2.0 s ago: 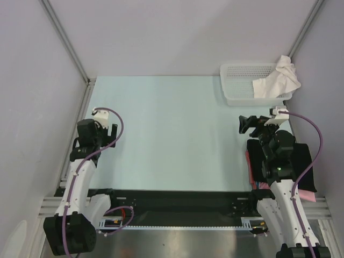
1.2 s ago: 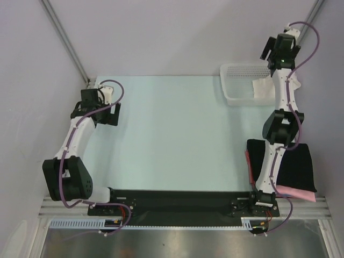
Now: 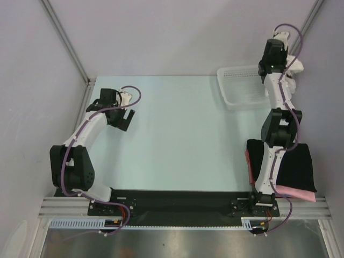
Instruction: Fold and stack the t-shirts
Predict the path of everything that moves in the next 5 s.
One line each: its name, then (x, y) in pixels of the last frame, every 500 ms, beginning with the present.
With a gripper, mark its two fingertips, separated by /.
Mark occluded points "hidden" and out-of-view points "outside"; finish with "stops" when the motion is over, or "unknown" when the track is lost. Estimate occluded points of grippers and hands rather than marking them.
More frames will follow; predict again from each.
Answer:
white printed t-shirt: (283, 75) (221, 67) (167, 103) (157, 124) (153, 129) (148, 127) (144, 124) (144, 122) (144, 122) (144, 121) (130, 104)
white plastic basket: (254, 87) (245, 89) stops
robot's left gripper: (110, 120)/(126, 127) (106, 115)/(123, 122) (98, 114)/(116, 120) (119, 119)/(133, 126) (136, 132)/(142, 135) (125, 119)/(125, 119) (119, 99)/(122, 100) (115, 98)/(129, 106) (115, 142)/(128, 151) (131, 144)/(132, 145) (93, 98)/(93, 98)
robot's right gripper: (285, 62)/(285, 62) (230, 27)/(230, 27) (167, 95)/(167, 95) (135, 103)/(151, 99) (169, 107)/(179, 107) (172, 133)/(172, 133) (167, 152)/(170, 151) (185, 128)/(194, 127) (177, 121)/(188, 117) (180, 119)/(180, 119) (196, 79)/(196, 79)

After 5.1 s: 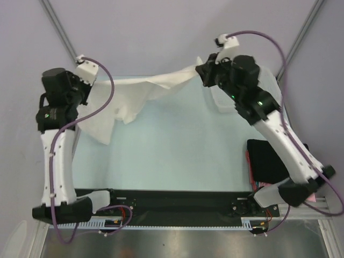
white printed t-shirt: (126, 99) (162, 127) (166, 136) (166, 136) (158, 110) (146, 62) (154, 66) (155, 125) (153, 129) (152, 122) (152, 120)
robot's left gripper: (83, 87)/(83, 87) (139, 154)/(141, 161) (128, 146)/(133, 156) (129, 153)/(130, 155) (118, 123)/(118, 123) (52, 16)/(52, 16) (71, 76)/(71, 76) (89, 151)/(89, 151) (87, 156)/(87, 156) (89, 137)/(89, 137) (86, 138)/(88, 138)
robot's right gripper: (198, 67)/(198, 67) (216, 102)/(216, 102) (229, 109)/(229, 109) (230, 109)/(230, 109) (217, 90)/(217, 90) outside (223, 54)/(223, 54) (207, 153)/(207, 153) (205, 149)/(205, 149) (186, 116)/(186, 116) (185, 103)/(186, 103)

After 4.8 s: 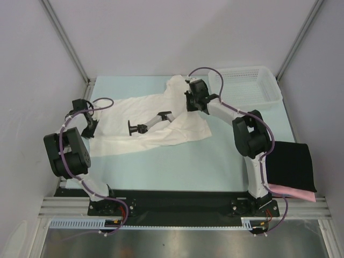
white printed t-shirt: (152, 120) (152, 120) (152, 120) (154, 121) (159, 136) (160, 140) (160, 140) (160, 140) (160, 139) (158, 137) (158, 137)
white plastic basket: (245, 89) (245, 89) (245, 89) (246, 92) (247, 94) (247, 94) (247, 94) (247, 94) (252, 94) (259, 91) (261, 91)
robot's left gripper: (88, 138)/(88, 138) (78, 133)/(91, 137) (93, 154)/(102, 162) (98, 155)/(98, 155) (97, 164)/(97, 164) (84, 144)/(96, 157) (88, 113)/(103, 116) (101, 116)/(112, 117) (105, 117)/(105, 117) (100, 117)/(100, 117) (99, 117)/(99, 117)
robot's right gripper: (188, 108)/(188, 108) (189, 109)/(198, 108) (207, 127)/(215, 128) (211, 134)/(211, 134) (223, 167)/(223, 167) (220, 150)/(229, 153) (198, 110)/(204, 109) (202, 115)/(204, 114) (214, 116)/(214, 116) (209, 114)/(216, 114) (201, 124)/(210, 123)

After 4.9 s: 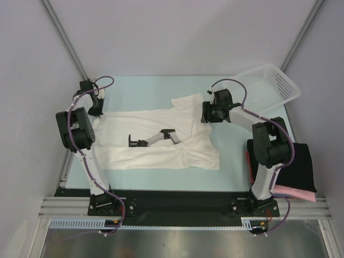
white printed t-shirt: (157, 137) (158, 137) (158, 137) (158, 137) (158, 137) (158, 137) (157, 136) (155, 142) (155, 147) stops
robot's left gripper: (99, 117)/(99, 117) (99, 117)/(99, 117) (99, 117)/(99, 117) (95, 113)/(104, 114) (90, 105)/(101, 105) (99, 112)/(104, 112) (103, 110)/(103, 110) (95, 121)/(95, 121) (96, 135)/(96, 135) (87, 132)/(98, 136) (81, 118)/(94, 121)
robot's right gripper: (202, 121)/(210, 121) (209, 125)/(209, 125) (218, 128)/(220, 128) (202, 108)/(212, 108) (196, 90)/(205, 91) (198, 98)/(198, 98) (197, 94)/(197, 94) (204, 120)/(204, 120) (210, 142)/(210, 142) (207, 151)/(215, 152) (212, 147)/(223, 151)

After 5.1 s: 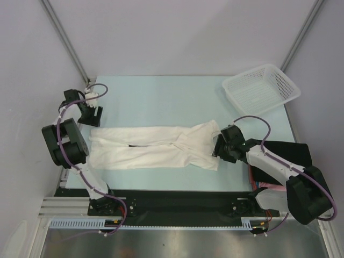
white printed t-shirt: (155, 147) (155, 146) (152, 145) (157, 140) (170, 139) (176, 139) (176, 139) (176, 139) (176, 139) (176, 139) (177, 133)
robot's left gripper: (87, 122)/(100, 125) (105, 130)/(105, 130) (96, 147)/(96, 147) (113, 163)/(113, 163) (145, 174)/(145, 174) (149, 170)/(150, 180) (142, 158)/(147, 169) (144, 148)/(151, 157) (153, 104)/(161, 107) (163, 112)/(165, 112) (158, 112)/(158, 112)
robot's right gripper: (213, 155)/(223, 158) (215, 158)/(215, 158) (216, 132)/(216, 132) (204, 102)/(204, 102) (202, 91)/(202, 91) (197, 84)/(205, 86) (198, 72)/(208, 73) (192, 143)/(201, 144) (203, 115)/(209, 118) (200, 106)/(204, 108) (198, 96)/(198, 96)

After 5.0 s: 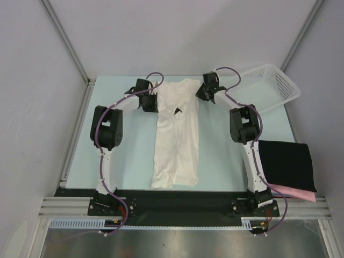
white printed t-shirt: (177, 133) (176, 132) (176, 132) (176, 132) (176, 133) (175, 135) (176, 135) (177, 122) (176, 118) stops
robot's left gripper: (158, 112)/(158, 112) (150, 105)/(157, 104) (149, 128)/(156, 132) (145, 163)/(145, 174) (157, 182)/(150, 191) (156, 189)/(156, 189) (156, 177)/(156, 177) (157, 130)/(157, 130) (157, 119)/(157, 119) (147, 101)/(153, 109) (147, 111)/(154, 116)
robot's right gripper: (198, 96)/(198, 96) (194, 94)/(200, 98) (193, 124)/(202, 126) (195, 179)/(205, 178) (196, 181)/(201, 181) (197, 183)/(197, 183) (196, 183)/(196, 183) (196, 130)/(196, 130) (197, 121)/(197, 121) (201, 112)/(208, 115) (188, 121)/(196, 121)

